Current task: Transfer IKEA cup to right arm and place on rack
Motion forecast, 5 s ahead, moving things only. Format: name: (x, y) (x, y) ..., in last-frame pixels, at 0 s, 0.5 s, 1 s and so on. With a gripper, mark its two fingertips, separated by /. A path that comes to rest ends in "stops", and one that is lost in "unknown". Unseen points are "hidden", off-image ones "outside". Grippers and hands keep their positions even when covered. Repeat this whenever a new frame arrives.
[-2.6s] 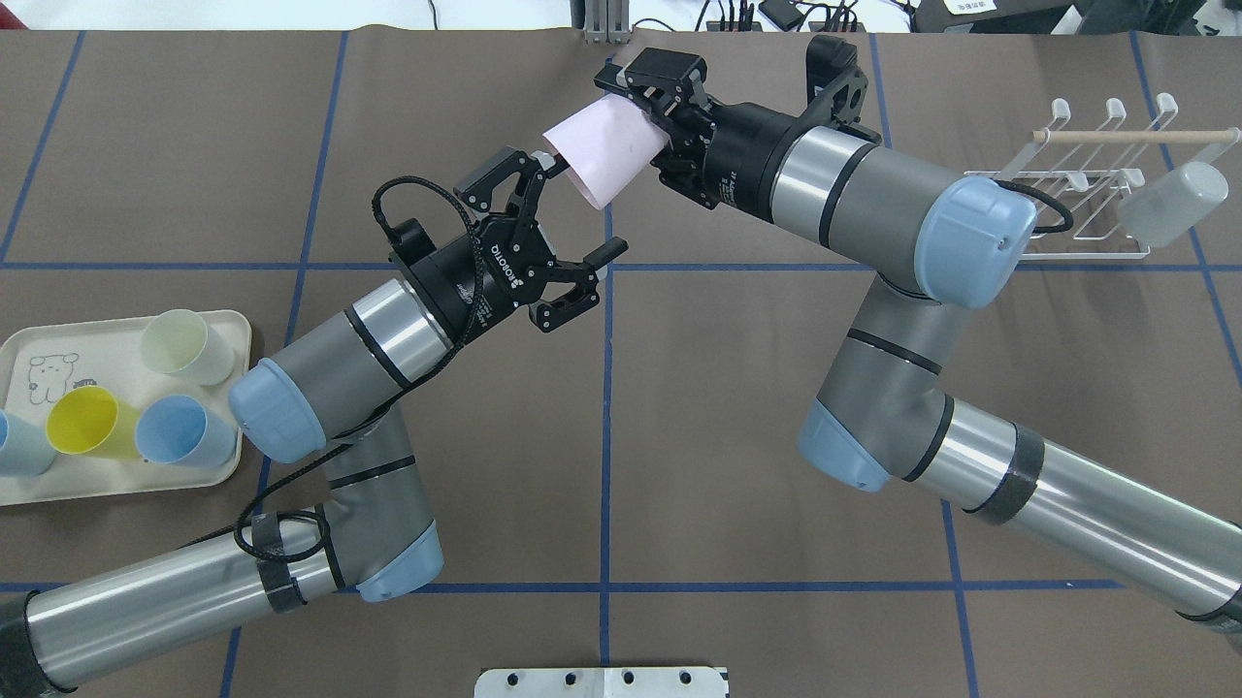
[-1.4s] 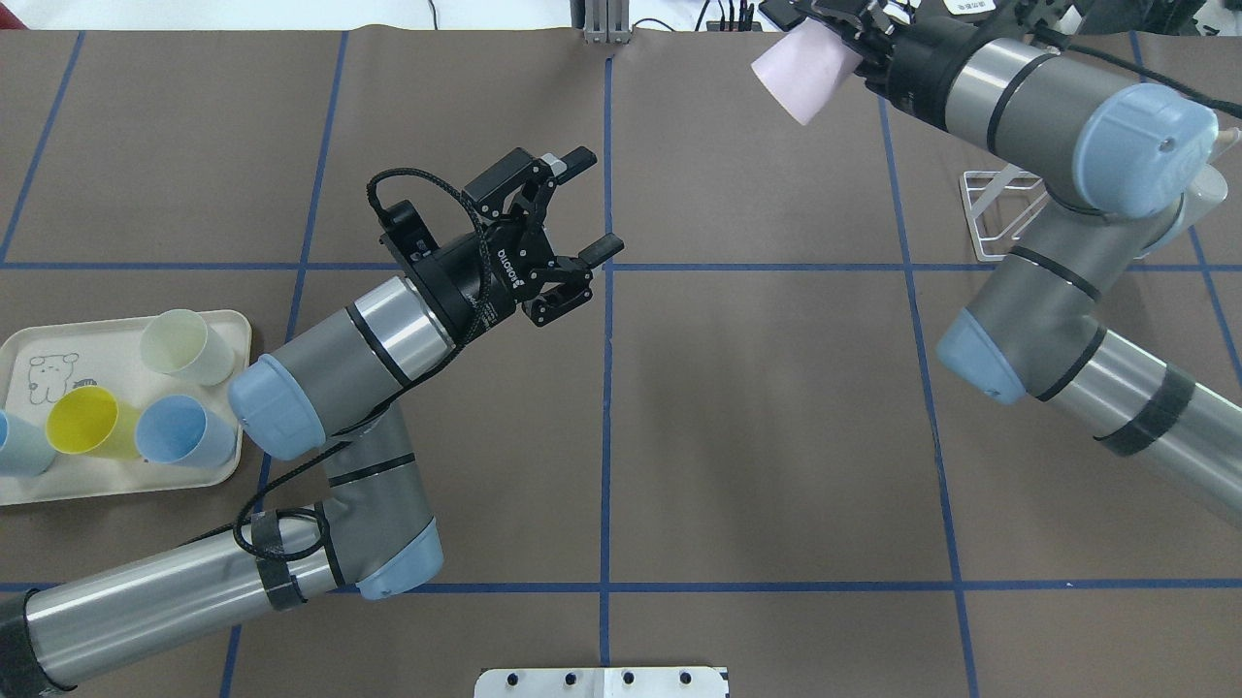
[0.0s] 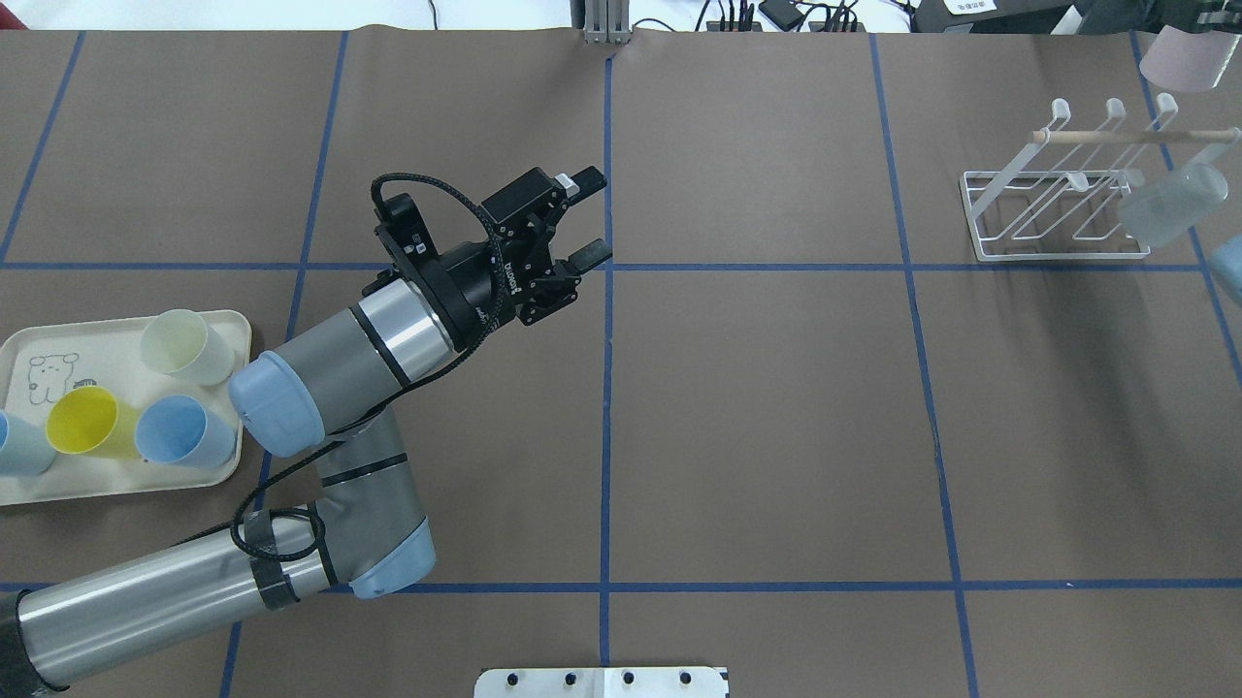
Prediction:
pink cup: (1188, 56) (1190, 66) (1189, 71) (1182, 83) (1159, 112) (1142, 124) (1137, 126) (1137, 126) hidden hidden hidden
robot's left gripper: (607, 242)/(601, 178) (608, 246)/(603, 182) (609, 249)/(604, 185) (609, 250)/(604, 186) (609, 250)/(603, 186) (608, 248)/(602, 184) (568, 252)/(574, 193) (450, 256)/(492, 214) (271, 254)/(334, 247) (159, 257)/(225, 281) (136, 276)/(196, 308)
robot's right gripper: outside (1165, 6)/(1219, 3) (1163, 13)/(1217, 10) (1155, 37)/(1207, 34) (1152, 54)/(1205, 51) (1150, 49)/(1224, 45) (1171, 15)/(1236, 17) outside/(1161, 25) (987, 36)/(1024, 76) (870, 78)/(909, 118) (818, 110)/(859, 147)

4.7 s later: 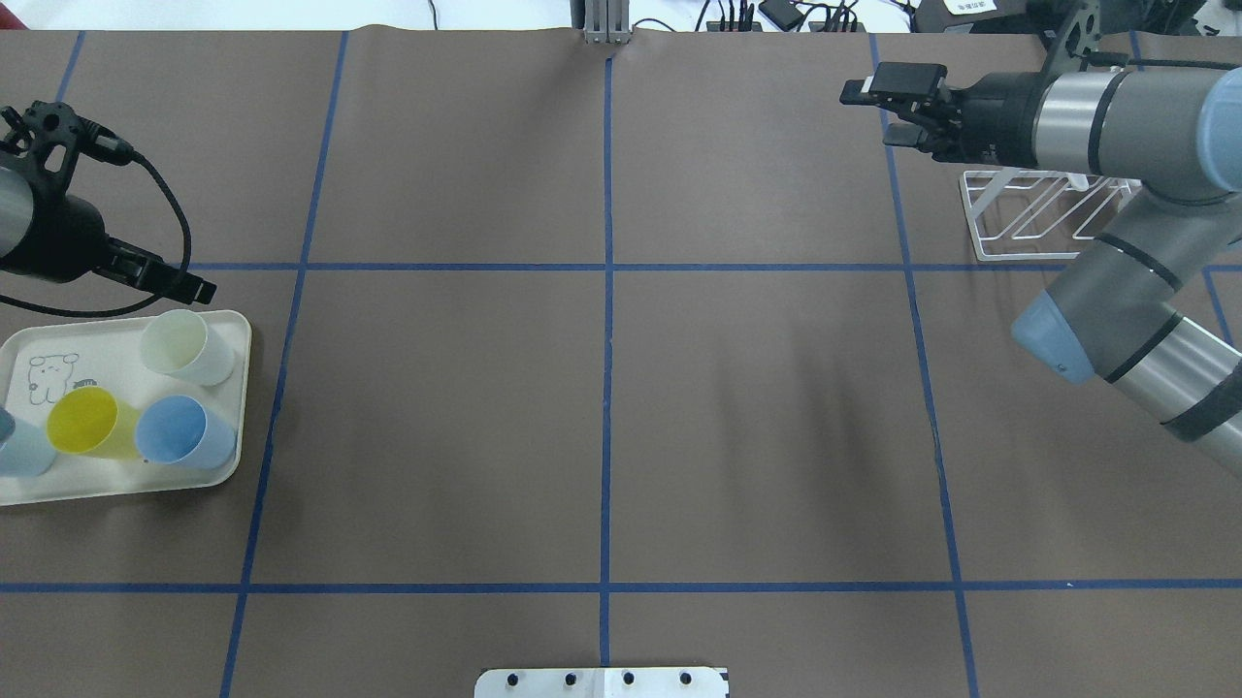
cream white cup: (188, 347) (188, 347) (188, 347) (188, 347) (188, 347) (188, 347) (188, 347) (188, 347) (189, 281) (190, 210) (201, 142)
robot's left gripper: (147, 266)/(210, 295) (131, 279)/(191, 313) (129, 283)/(180, 312) (133, 283)/(183, 312) (131, 290)/(180, 318) (132, 300)/(182, 328) (146, 319)/(190, 345) (158, 330)/(180, 342) (139, 313)/(141, 314) (81, 222)/(83, 223) (165, 151)/(167, 150)
robot's right gripper: (843, 95)/(883, 133) (813, 116)/(854, 152) (803, 128)/(844, 164) (801, 133)/(842, 168) (801, 135)/(842, 170) (803, 138)/(844, 172) (802, 139)/(844, 174) (801, 138)/(843, 173) (796, 140)/(838, 175) (789, 145)/(831, 179) (785, 138)/(826, 175)

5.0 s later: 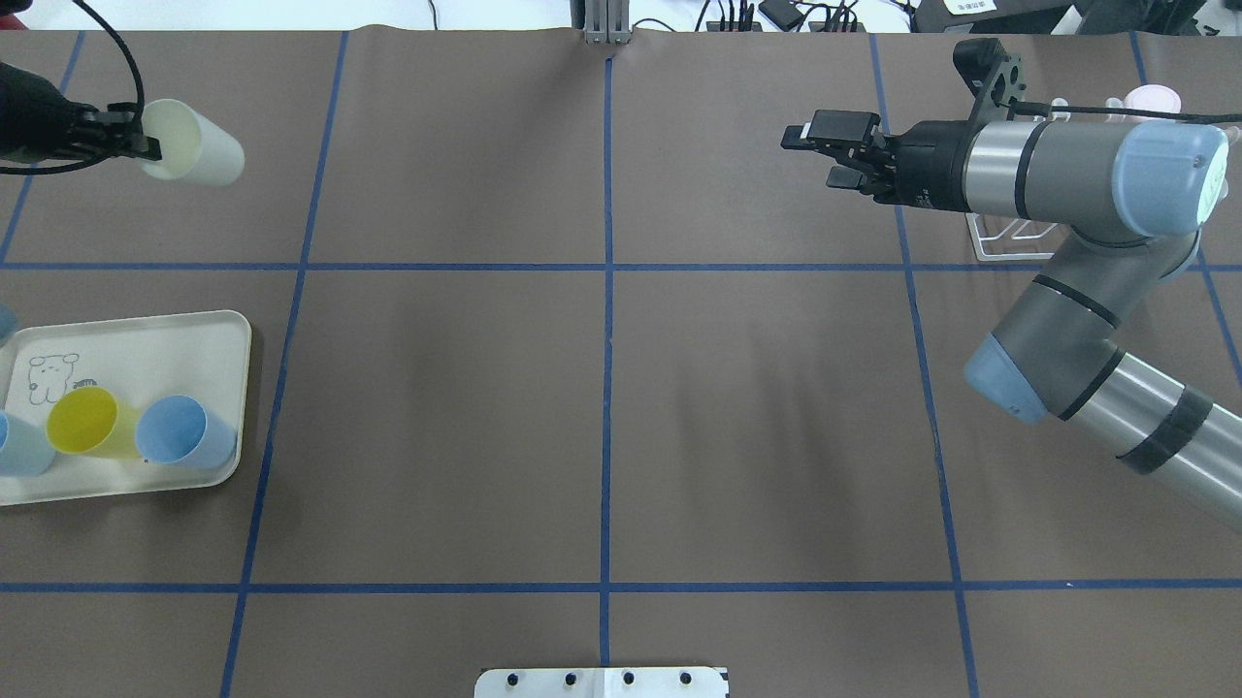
cream white cup: (190, 144) (324, 130) (441, 120) (491, 117) (541, 128) (592, 142) (620, 150) (632, 159) (645, 172) (650, 180) (648, 188)
robot's left gripper: (155, 153)/(157, 152) (309, 153)/(311, 151) (429, 149)/(430, 147) (493, 153)/(493, 151) (554, 164)/(553, 161) (599, 185)/(598, 182) (621, 192)/(620, 190) (634, 201)/(633, 198) (647, 213)/(646, 211) (655, 217)/(655, 214) (658, 226)/(657, 222)
robot's right gripper: (785, 140)/(827, 176) (775, 123)/(814, 167) (733, 110)/(763, 163) (683, 108)/(701, 169) (656, 124)/(674, 184) (654, 123)/(671, 183) (648, 112)/(664, 175) stops

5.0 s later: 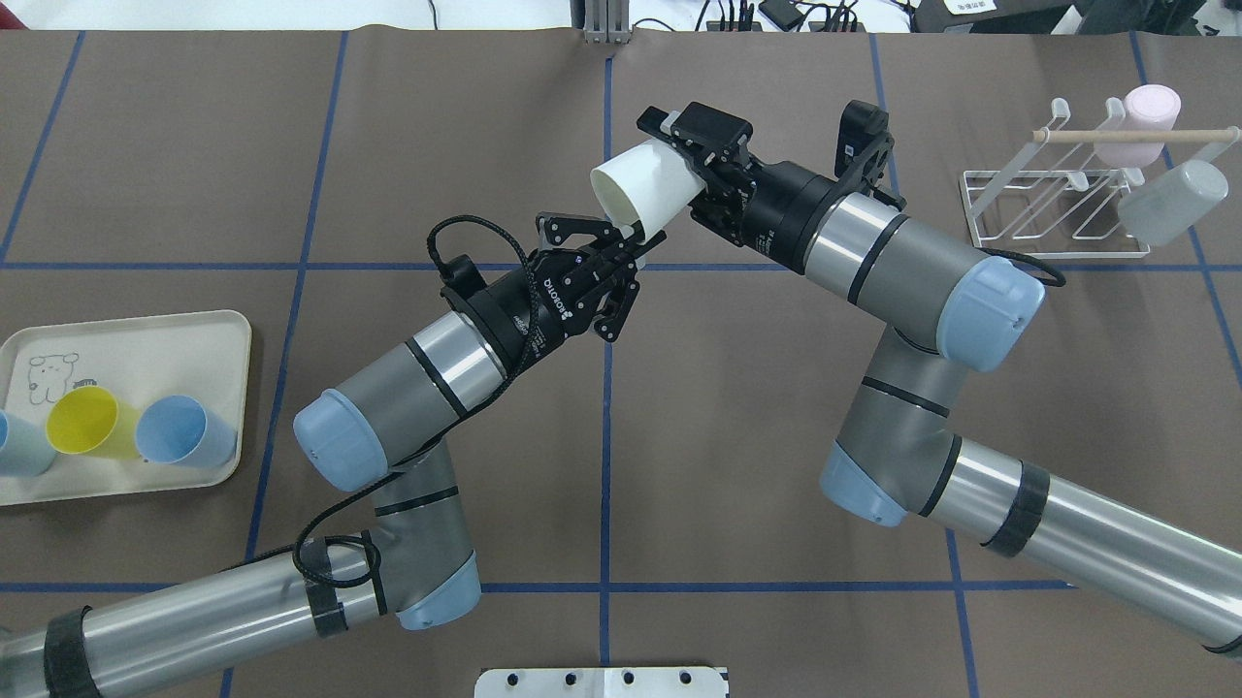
cream white cup: (648, 188) (645, 184) (680, 136) (763, 83) (918, 86) (1070, 118) (1145, 138) (1170, 145) (1168, 153) (1167, 159) (1141, 180)
robot's left gripper: (658, 225)/(657, 222) (662, 262)/(632, 193) (655, 269)/(624, 191) (651, 261)/(625, 185) (634, 251)/(621, 184) (598, 256)/(589, 197) (594, 262)/(587, 205) stops
robot's right gripper: (645, 117)/(659, 171) (641, 120)/(653, 163) (668, 75)/(678, 121) (754, 5)/(766, 52) (928, 31)/(962, 57) (1060, 68)/(1117, 74) (1129, 90)/(1188, 91) (1151, 96)/(1210, 97) (1146, 108)/(1204, 108) (1144, 116)/(1201, 116) (1139, 116)/(1198, 116)

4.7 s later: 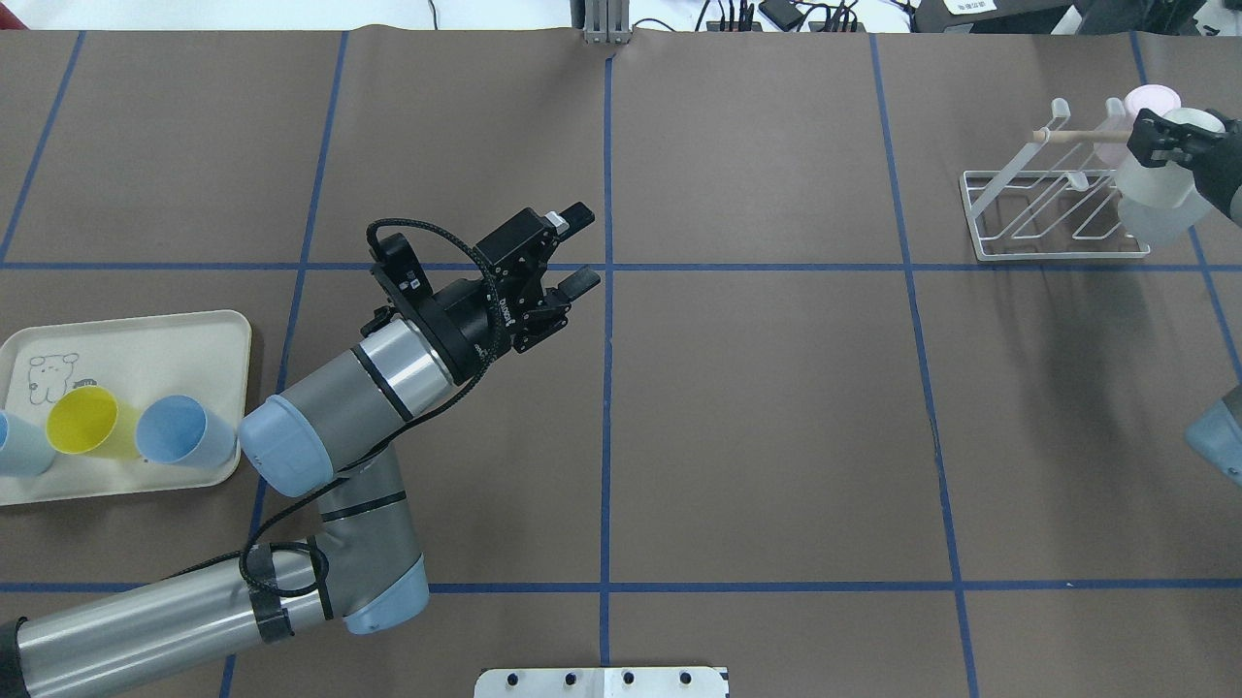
cream white cup: (1166, 161) (1128, 190) (1112, 202) (1112, 202) (1112, 202) (1112, 202) (1112, 202) (1112, 202) hidden hidden hidden
robot's left gripper: (595, 269)/(589, 212) (595, 268)/(589, 211) (598, 262)/(595, 206) (555, 259)/(584, 208) (393, 270)/(452, 245) (175, 290)/(242, 296) outside/(58, 322) outside outside outside outside
robot's right gripper: (1143, 116)/(1200, 116) (1131, 118)/(1208, 118) (1114, 119)/(1195, 118) (1112, 113)/(1185, 113) (1052, 99)/(1109, 114) (943, 89)/(989, 122) (867, 105)/(911, 145) (795, 131)/(840, 171) (768, 135)/(814, 176) stops

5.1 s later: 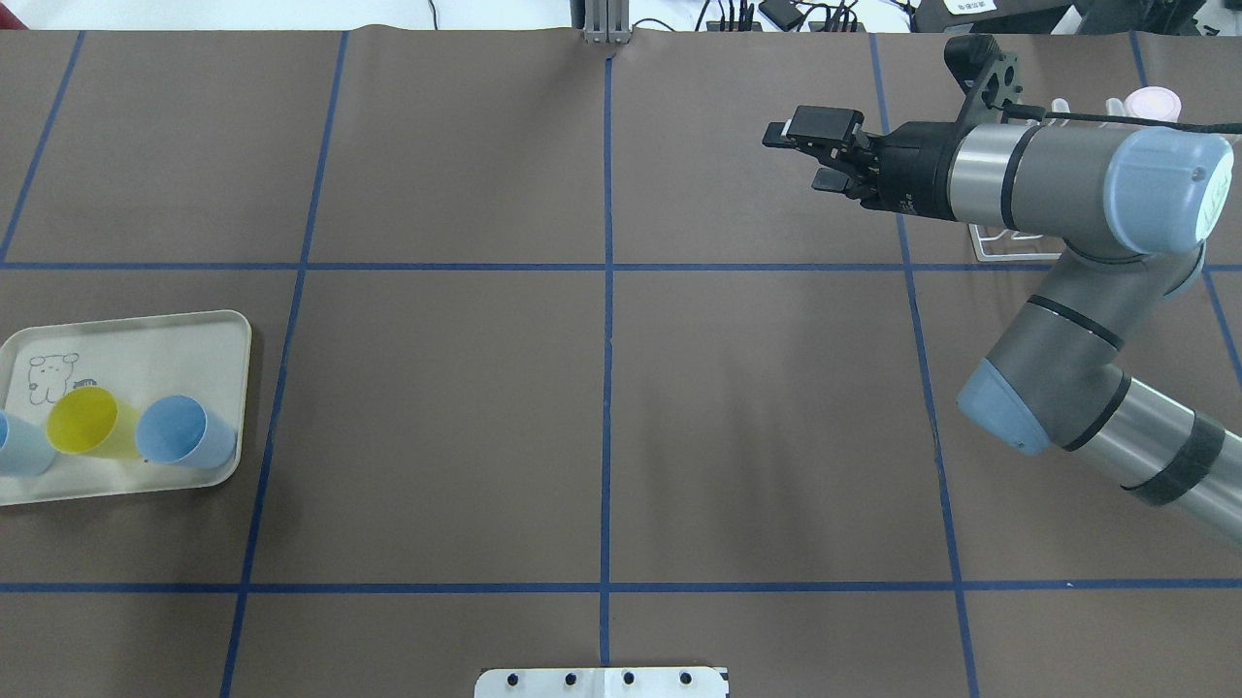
light blue cup: (10, 442) (10, 442) (10, 442) (10, 442) (6, 407) (1, 349) (22, 177) (166, 79) (356, 65) (392, 52) (425, 41)
robot's left gripper: outside outside outside outside outside outside outside (131, 93)/(133, 92) (343, 99)/(344, 98) (436, 101)/(436, 99) (423, 88)/(422, 86)
robot's right gripper: (768, 137)/(813, 178) (768, 138)/(813, 178) (768, 138)/(813, 178) (767, 137)/(812, 177) (768, 137)/(813, 177) (767, 135)/(812, 176) (766, 133)/(811, 174) (766, 132)/(811, 173) (759, 119)/(802, 165) (702, 60)/(736, 130) (601, 52)/(636, 130)

